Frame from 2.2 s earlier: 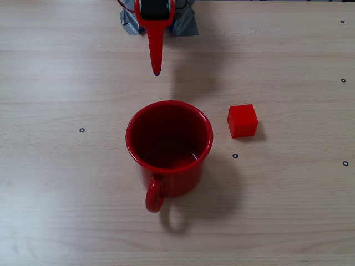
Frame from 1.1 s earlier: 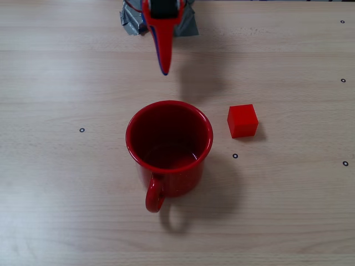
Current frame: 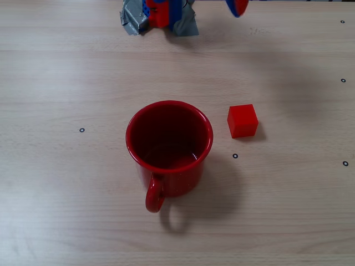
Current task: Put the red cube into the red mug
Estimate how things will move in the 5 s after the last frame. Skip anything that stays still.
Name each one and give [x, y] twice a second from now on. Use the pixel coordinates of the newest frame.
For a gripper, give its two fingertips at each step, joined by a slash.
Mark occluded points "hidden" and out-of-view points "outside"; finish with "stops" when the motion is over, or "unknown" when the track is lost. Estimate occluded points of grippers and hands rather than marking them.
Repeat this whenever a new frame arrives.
red cube: [243, 121] [243, 121] [243, 121] [243, 121] [243, 121] [243, 121] [243, 121] [243, 121] [241, 114] [238, 103] [223, 86]
red and blue gripper: [240, 14]/[237, 17] [263, 49]/[258, 46] [258, 81]/[252, 73] [259, 102]/[248, 87] [268, 119]/[245, 90] [267, 130]/[241, 95] [263, 142]/[240, 106] [256, 139]/[240, 112] [250, 128]/[239, 107] [246, 116]/[236, 96] [230, 97]/[222, 79]

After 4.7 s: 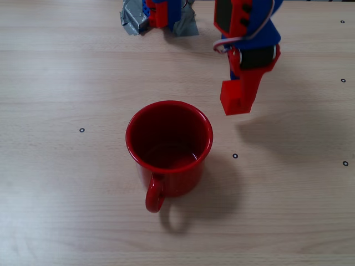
red cube: [236, 97] [212, 77] [194, 84] [177, 99] [167, 110] [167, 118] [167, 127] [166, 137] [166, 146] [165, 150] [165, 150]
red and blue gripper: [245, 110]/[235, 90] [216, 86]/[211, 69] [197, 91]/[194, 76] [180, 103]/[178, 89] [170, 114]/[169, 101] [170, 123]/[169, 108] [171, 127]/[169, 112] [171, 117]/[170, 102] [171, 107]/[170, 93] outside outside

